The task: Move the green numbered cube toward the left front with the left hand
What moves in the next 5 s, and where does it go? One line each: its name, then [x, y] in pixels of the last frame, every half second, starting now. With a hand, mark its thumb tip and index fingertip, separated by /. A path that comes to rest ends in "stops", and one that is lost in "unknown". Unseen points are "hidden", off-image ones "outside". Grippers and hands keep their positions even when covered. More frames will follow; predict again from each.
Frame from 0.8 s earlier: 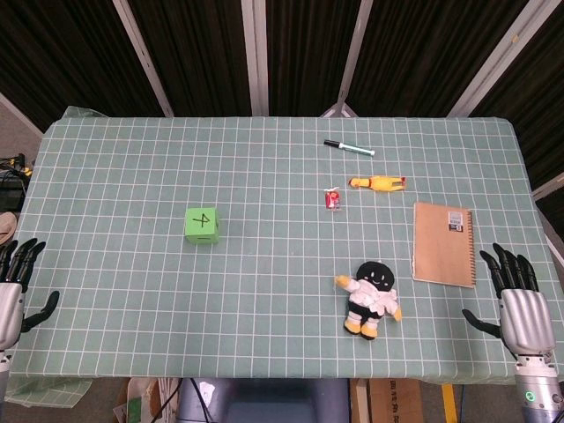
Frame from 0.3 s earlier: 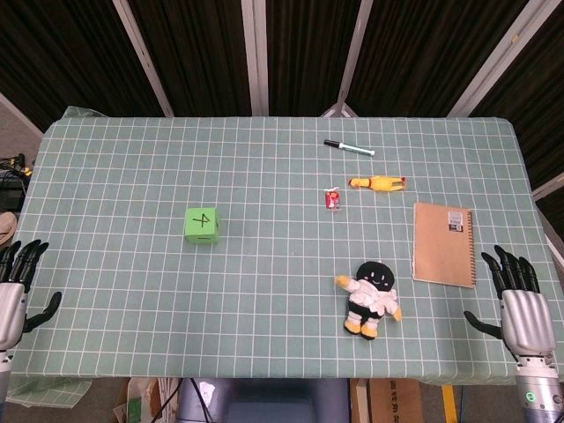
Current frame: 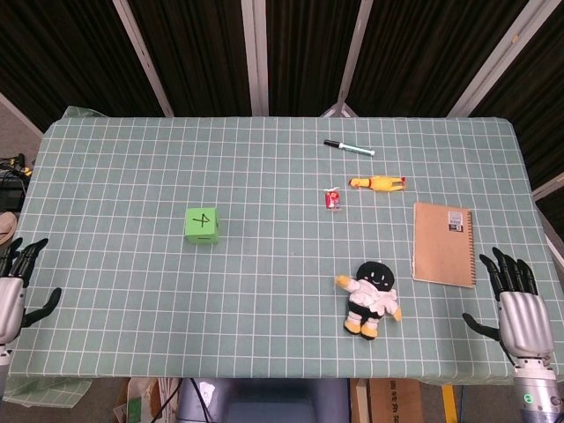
green numbered cube: [202, 226] [202, 226] [202, 226] [202, 226] [202, 226] [202, 226] [202, 226] [202, 226] [195, 228] [182, 232] [171, 233]
left hand: [58, 289]/[47, 240] [95, 258]/[97, 211] [142, 234]/[154, 201] [185, 228]/[198, 206] [202, 230]/[213, 211] [207, 231]/[217, 213] [210, 229]/[220, 215] [210, 229]/[220, 215] [199, 228]/[207, 214] [181, 227]/[188, 214] [160, 228]/[166, 215]
right hand: [464, 315]/[480, 256] [460, 317]/[475, 257] [459, 317]/[472, 259] stops

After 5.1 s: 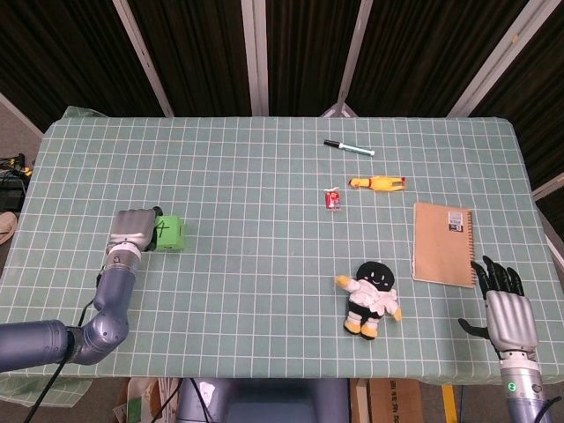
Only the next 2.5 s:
green numbered cube: [168, 234] [163, 239] [164, 247] [165, 251] [173, 254] [177, 257]
left hand: [155, 228]/[161, 215] [143, 237]/[151, 222] [137, 252]/[148, 235] [132, 266]/[142, 248] [141, 273]/[151, 255] [146, 278]/[158, 259]

